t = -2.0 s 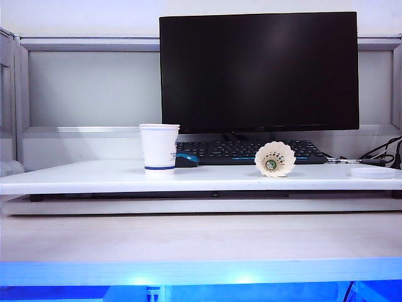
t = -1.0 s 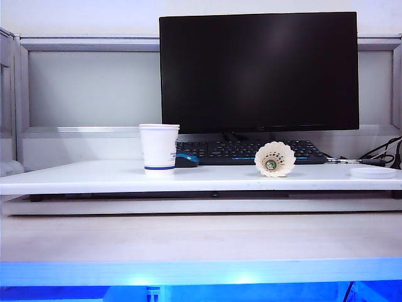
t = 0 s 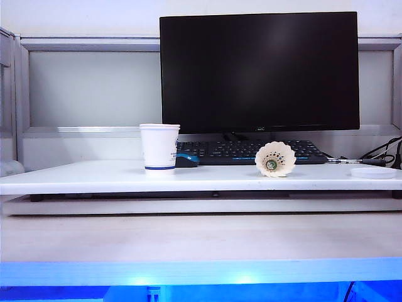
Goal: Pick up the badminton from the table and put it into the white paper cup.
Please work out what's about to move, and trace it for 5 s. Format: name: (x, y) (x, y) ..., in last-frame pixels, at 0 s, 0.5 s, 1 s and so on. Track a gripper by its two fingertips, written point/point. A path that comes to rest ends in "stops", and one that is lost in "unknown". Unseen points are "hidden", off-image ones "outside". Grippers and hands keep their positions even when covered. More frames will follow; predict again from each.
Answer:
white badminton shuttlecock: (275, 159) (275, 159) (275, 159) (276, 159) (278, 160) (280, 160) (279, 159) (275, 137) (265, 104) (230, 85) (216, 45)
robot's right gripper: outside outside (341, 59)/(388, 92) (291, 140)/(336, 156) (273, 152)/(314, 165) (267, 161)/(307, 172) (289, 166)/(290, 167) (283, 146)/(284, 146) (277, 110)/(278, 110) (239, 95)/(239, 95) (223, 57)/(224, 58)

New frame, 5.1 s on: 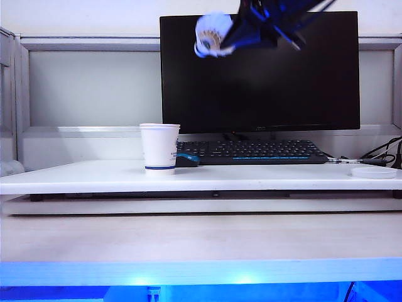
white badminton shuttlecock: (214, 35) (201, 37) (184, 60) (180, 78) (177, 92) (173, 101) (167, 113) (160, 135) (160, 141) stops
robot's right gripper: (221, 47)/(221, 48) (208, 50)/(209, 51) (191, 72)/(192, 73) (187, 91)/(187, 91) (184, 109)/(185, 110) (178, 116)/(179, 117) (174, 116)/(176, 118) (166, 104)/(180, 118) (166, 76)/(192, 97) (198, 37)/(226, 50) outside

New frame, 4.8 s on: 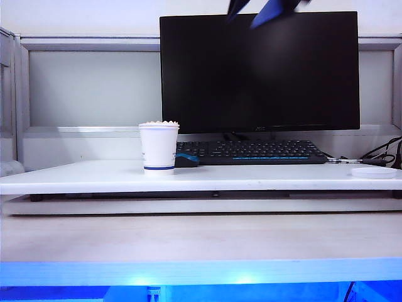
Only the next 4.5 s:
robot's right gripper: (229, 16)/(253, 23) outside outside outside outside outside outside outside outside outside

